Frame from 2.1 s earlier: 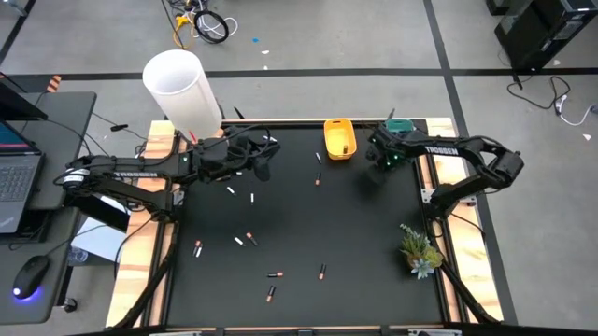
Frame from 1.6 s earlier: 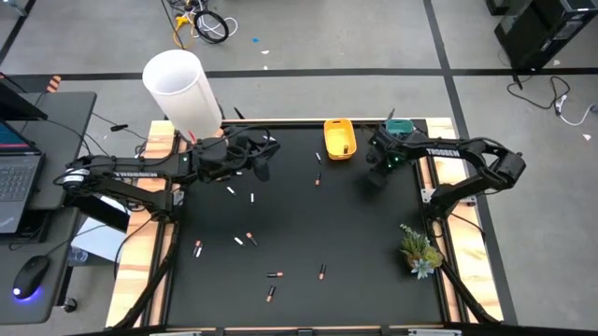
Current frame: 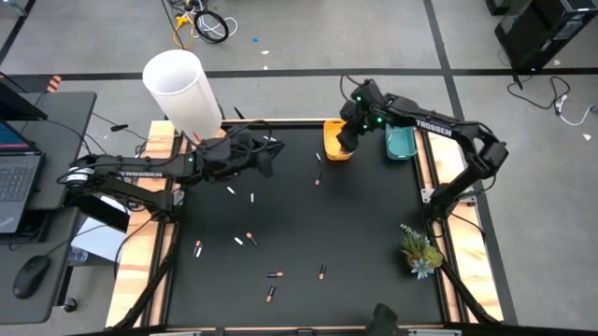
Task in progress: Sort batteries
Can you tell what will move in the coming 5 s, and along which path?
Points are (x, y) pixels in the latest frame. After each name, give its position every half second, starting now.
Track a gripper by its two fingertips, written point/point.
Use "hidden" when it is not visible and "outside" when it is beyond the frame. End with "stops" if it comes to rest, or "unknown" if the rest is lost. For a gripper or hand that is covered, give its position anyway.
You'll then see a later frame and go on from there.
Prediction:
left gripper: (284, 144)/(284, 147) (284, 150)/(284, 153) (287, 156)/(287, 159) stops
right gripper: (343, 135)/(340, 149) (323, 159)/(323, 172) (319, 173)/(319, 186) (318, 173)/(317, 186) (318, 172)/(316, 184) (319, 171)/(317, 184) (338, 140)/(335, 150) (340, 136)/(337, 146) (345, 144)/(344, 152) (349, 148)/(348, 154) (353, 151)/(352, 157)

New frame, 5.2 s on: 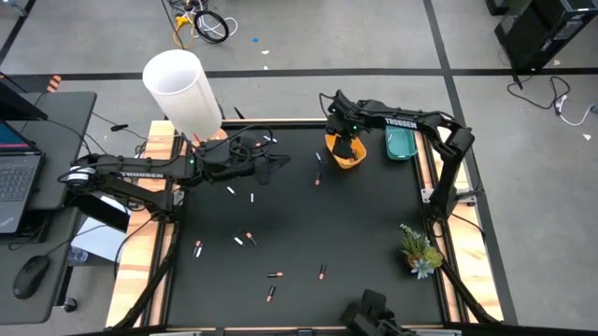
yellow bin: (346, 147) (350, 143) (353, 139) stops
left gripper: (291, 157)/(291, 160) (291, 161)/(291, 164) (292, 166)/(292, 169) (292, 169)/(292, 171) (294, 176)/(294, 179) (293, 189)/(293, 195) (266, 194)/(266, 203) (255, 193)/(255, 203) (259, 195)/(259, 203) (267, 196)/(267, 203) (284, 181)/(284, 189)
right gripper: (354, 152)/(353, 158) (356, 149)/(354, 155) (358, 143)/(355, 150) (347, 136)/(343, 147) (326, 156)/(326, 166) (324, 188)/(325, 198) (314, 189)/(314, 199) (309, 192)/(309, 202) (309, 193)/(309, 202) (309, 191)/(309, 200) (316, 178)/(316, 187)

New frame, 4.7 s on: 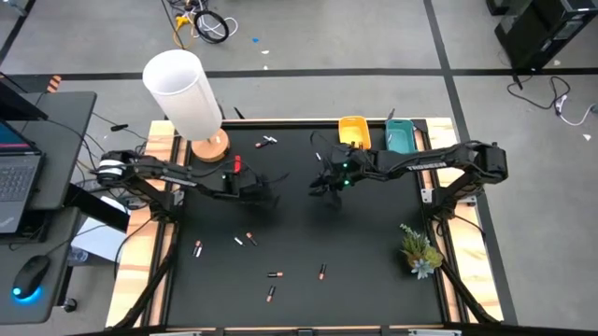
left gripper: (277, 194)/(277, 203) (289, 173)/(289, 179) (298, 164)/(298, 170) (303, 162)/(303, 166) (293, 166)/(293, 170) (292, 167)/(292, 170) (291, 168)/(291, 171) (291, 167)/(291, 170) (291, 167)/(291, 170) stops
right gripper: (309, 186)/(309, 195) (321, 172)/(320, 181) (347, 169)/(347, 178) (375, 180)/(377, 189) (394, 182)/(397, 191) (400, 181)/(402, 192) (404, 181)/(406, 193) (407, 182)/(409, 194) (411, 184)/(413, 195) stops

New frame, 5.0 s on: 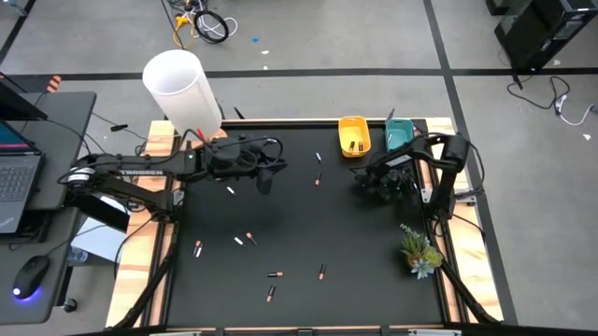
left gripper: (287, 164)/(287, 167) (287, 163)/(287, 166) (287, 164)/(287, 167) (286, 166)/(286, 168) (285, 164)/(285, 167) (285, 163)/(285, 166) (284, 163)/(284, 166) (279, 171)/(279, 175) (275, 179)/(275, 183) (275, 183)/(275, 186) (275, 184)/(275, 188)
right gripper: (411, 187)/(413, 196) (374, 187)/(376, 195) (347, 177)/(349, 185) (351, 155)/(352, 162) (380, 141)/(378, 148) (395, 138)/(391, 146) (395, 136)/(390, 147) (349, 146)/(345, 157) (304, 155)/(301, 166) (317, 177)/(314, 188) (324, 187)/(321, 198)

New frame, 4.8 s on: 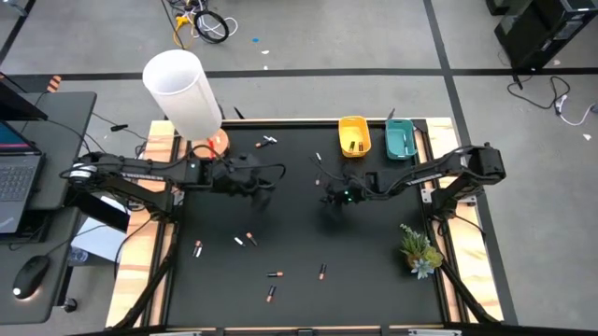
left gripper: (275, 185)/(275, 189) (276, 184)/(276, 187) (277, 182)/(277, 186) (277, 182)/(277, 186) (277, 182)/(277, 186) (277, 182)/(277, 186) (277, 181)/(277, 185) (280, 177)/(280, 180) (281, 175)/(281, 178) (280, 177)/(280, 181) (277, 206)/(276, 210)
right gripper: (325, 189)/(322, 201) (322, 183)/(319, 195) (319, 176)/(316, 190) (318, 174)/(315, 187) (318, 175)/(315, 186) (318, 175)/(315, 185) (321, 162)/(318, 170) (342, 145)/(338, 153) (347, 135)/(343, 145) (323, 146)/(319, 156) (310, 164)/(308, 173)

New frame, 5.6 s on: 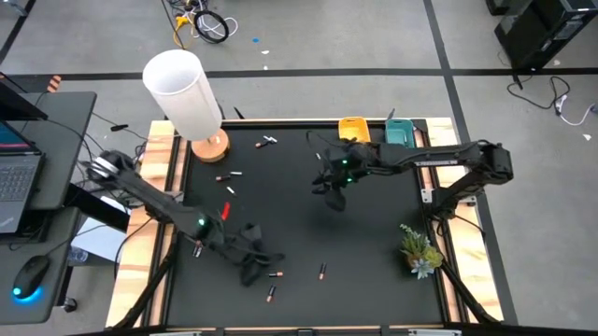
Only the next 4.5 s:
left gripper: (272, 259)/(269, 263) (273, 271)/(269, 279) (275, 282)/(269, 292) (271, 285)/(262, 298) (273, 292)/(266, 307) (271, 291)/(264, 306) (272, 290)/(264, 303) (274, 289)/(266, 301) (273, 288)/(267, 299) (274, 285)/(269, 295)
right gripper: (312, 183)/(312, 192) (329, 180)/(329, 188) (342, 177)/(342, 183) (347, 178)/(347, 183) (353, 177)/(353, 181) (358, 175)/(358, 178) stops

